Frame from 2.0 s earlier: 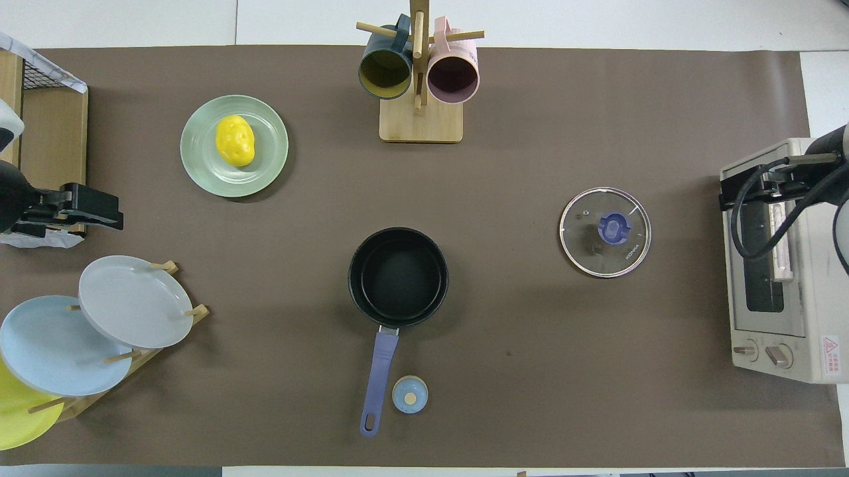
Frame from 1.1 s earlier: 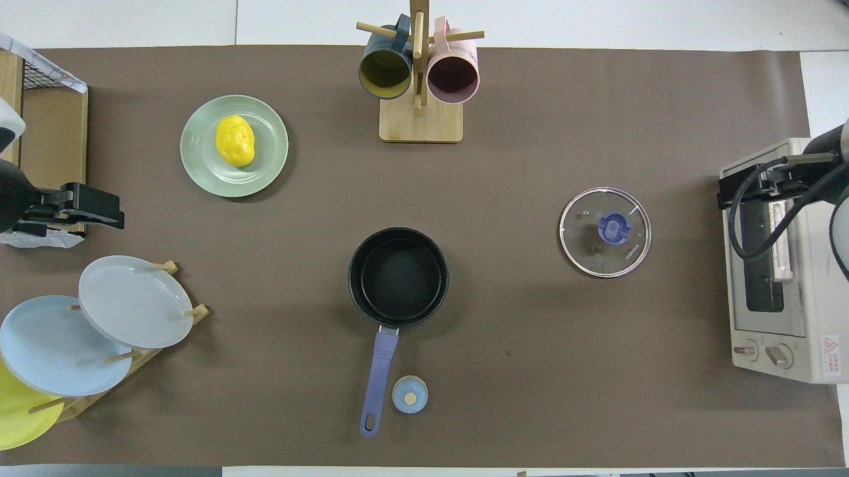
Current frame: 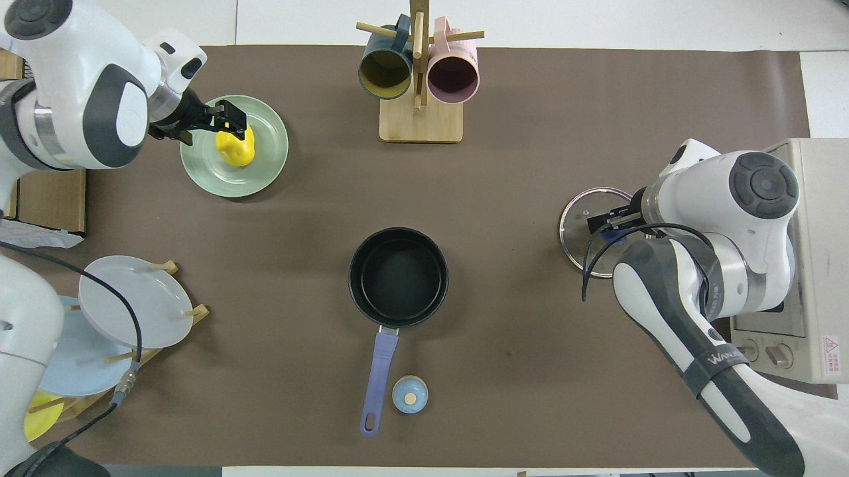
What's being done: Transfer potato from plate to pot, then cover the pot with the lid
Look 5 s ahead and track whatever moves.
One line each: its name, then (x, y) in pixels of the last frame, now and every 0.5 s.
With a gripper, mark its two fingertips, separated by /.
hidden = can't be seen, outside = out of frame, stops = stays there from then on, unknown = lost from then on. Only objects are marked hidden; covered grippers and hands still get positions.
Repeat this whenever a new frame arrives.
yellow potato: (235, 140) (235, 140) (229, 135) (256, 147) (340, 200) hidden hidden hidden (394, 280) (394, 280) hidden
glass lid with blue knob: (605, 232) (605, 232) (605, 232) (605, 232) (605, 232) (605, 232) (591, 229) (543, 229) (512, 242) (444, 266) (399, 274)
robot's left gripper: (247, 135)/(201, 140) (249, 137)/(204, 142) (245, 139)/(214, 142) (243, 131)/(203, 137) (398, 237)/(361, 242) (413, 273)/(380, 277) (417, 280)/(385, 283) (413, 279)/(375, 279) (383, 243)/(329, 249) (215, 187)/(151, 198) (128, 182)/(64, 190)
robot's right gripper: (643, 214)/(596, 227) (640, 221)/(594, 234) (636, 218)/(591, 231) (630, 221)/(587, 234) (631, 223)/(589, 237) (625, 224)/(593, 234) (612, 215)/(580, 227) (569, 219)/(534, 229) (533, 234)/(496, 241) (443, 275)/(405, 278) (405, 271)/(369, 274)

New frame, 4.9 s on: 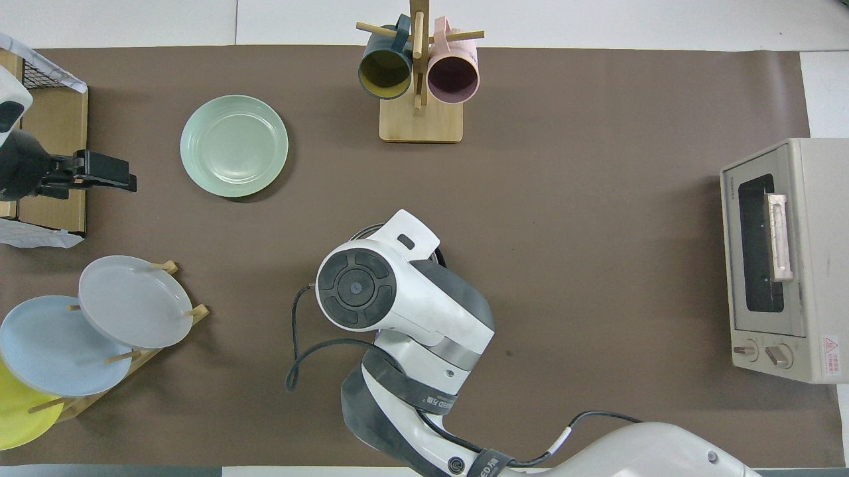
robot's left gripper: (130, 182)/(66, 189) (101, 205)/(30, 211) (97, 208)/(24, 208) (99, 217)/(26, 215) stops
robot's right gripper: (406, 273)/(369, 276) (407, 270)/(371, 273) (415, 275)/(380, 277) (418, 274)/(377, 278) (425, 271)/(372, 274) (480, 236)/(420, 239) (675, 181)/(602, 193) (774, 198)/(706, 208) (787, 205)/(718, 212) (811, 202)/(740, 206) (802, 201)/(732, 206)

